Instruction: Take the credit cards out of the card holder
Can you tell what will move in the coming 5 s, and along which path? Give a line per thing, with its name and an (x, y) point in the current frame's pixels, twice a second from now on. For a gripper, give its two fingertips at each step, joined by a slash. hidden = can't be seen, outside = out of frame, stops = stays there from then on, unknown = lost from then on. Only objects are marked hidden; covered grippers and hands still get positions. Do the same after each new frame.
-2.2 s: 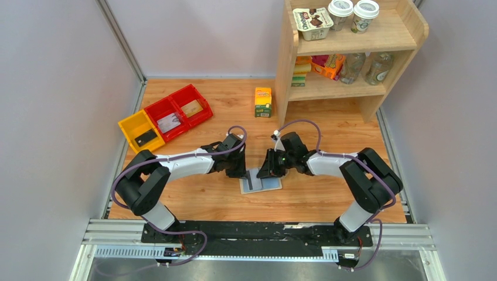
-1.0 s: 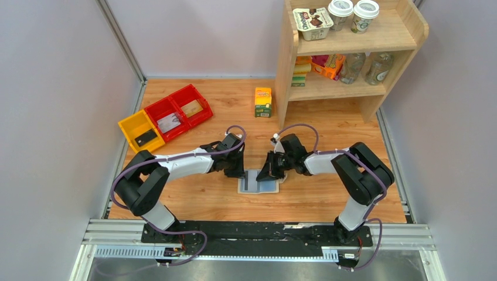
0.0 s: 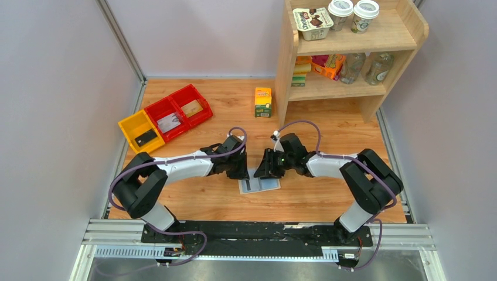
first grey striped credit card: (252, 180) (252, 180) (248, 180) (252, 180) (255, 181) (256, 182) (258, 182) (260, 182) (262, 182) (267, 182) (275, 181)
robot's right gripper: (254, 175)/(259, 177) (255, 178)/(257, 179) (254, 176)/(256, 177) (254, 177)/(257, 178) (255, 177)/(257, 178) (259, 179)/(259, 179) (263, 180)/(263, 180) (263, 179)/(263, 180) (265, 179)/(265, 179) (271, 181)/(271, 181) (279, 181)/(279, 181)

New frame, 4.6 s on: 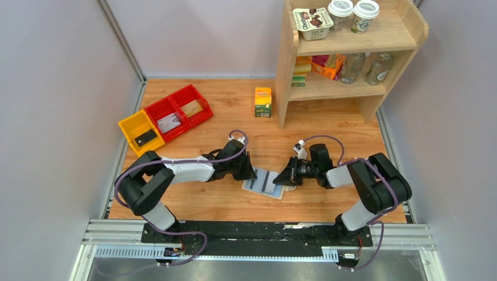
first grey striped credit card: (269, 182) (277, 180) (270, 158) hidden hidden (241, 156) (210, 145) (171, 131) (170, 123) stops
robot's left gripper: (256, 177)/(256, 177) (246, 169)/(250, 169) (225, 151)/(242, 145) (230, 158)/(241, 149) (237, 161)/(245, 154) (240, 156)/(240, 156) (207, 143)/(207, 143) (166, 130)/(166, 130) (167, 123)/(167, 123) (166, 119)/(166, 119) (164, 119)/(168, 114)
robot's right gripper: (273, 181)/(273, 181) (281, 180)/(281, 180) (273, 160)/(273, 160) (258, 163)/(258, 163) (249, 163)/(249, 163) (244, 168)/(250, 162) (251, 163)/(272, 150) (263, 165)/(284, 156) (261, 166)/(280, 157) (259, 166)/(278, 157) (263, 169)/(283, 160)

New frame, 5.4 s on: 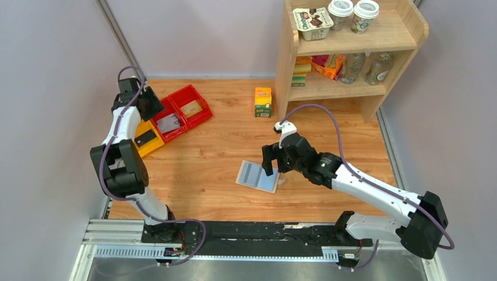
robot's left gripper: (156, 115)/(166, 108) (172, 129)/(184, 126) (170, 142)/(182, 138) (173, 141)/(185, 138) (188, 143)/(199, 141) (216, 156)/(227, 154) (236, 162)/(243, 161) (249, 170)/(251, 170) (250, 171)/(251, 171) (248, 172)/(248, 172) (239, 168)/(243, 168)
robot's right gripper: (263, 165)/(283, 157) (256, 181)/(266, 176) (269, 182)/(280, 177) (257, 171)/(275, 162) (251, 176)/(270, 166) (253, 177)/(270, 167) (261, 171)/(269, 168) (262, 170)/(269, 168) (278, 166)/(287, 164) (269, 155)/(276, 154) (255, 167)/(261, 166)

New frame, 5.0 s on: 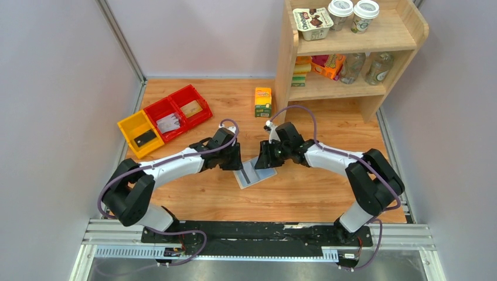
robot's left gripper: (239, 168)/(243, 168) (240, 172)/(242, 172) (242, 173)/(242, 173) (243, 173)/(243, 173) (245, 174)/(245, 174) (242, 174)/(246, 173) (243, 175)/(249, 174) (246, 174)/(251, 173) (250, 174)/(254, 174) stops
robot's right gripper: (256, 167)/(261, 166) (252, 171)/(257, 171) (251, 171)/(254, 171) (253, 175)/(255, 176) (255, 171)/(261, 173) (261, 168)/(267, 169) (263, 170)/(269, 170) (264, 170)/(269, 170) (263, 170)/(267, 171) (260, 172)/(264, 172) (263, 168)/(267, 168)

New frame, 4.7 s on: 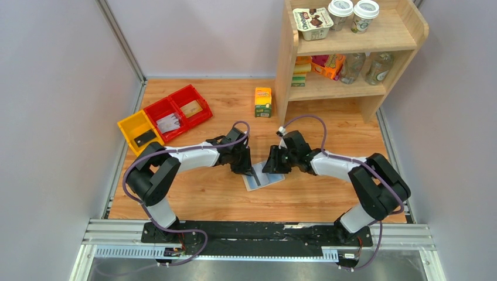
second grey striped credit card: (259, 175) (259, 175) (259, 175) (259, 175) (259, 175) (262, 175) (266, 173) (266, 173) (272, 171) (277, 165) (266, 162)
robot's left gripper: (252, 174)/(254, 174) (252, 174)/(254, 174) (252, 174)/(253, 174) (252, 174)/(253, 174) (252, 175)/(252, 175) (254, 174)/(254, 174) (255, 174)/(255, 174) (255, 174)/(255, 174) (255, 174)/(255, 174) (245, 169)/(248, 169) (236, 147)/(248, 144)
robot's right gripper: (263, 171)/(268, 171) (261, 171)/(265, 171) (261, 171)/(265, 172) (260, 172)/(263, 172) (262, 172)/(262, 172) (266, 170)/(266, 170) (271, 169)/(271, 169) (269, 169)/(271, 170) (273, 167)/(273, 167) (281, 160)/(281, 160) (269, 159)/(269, 159)

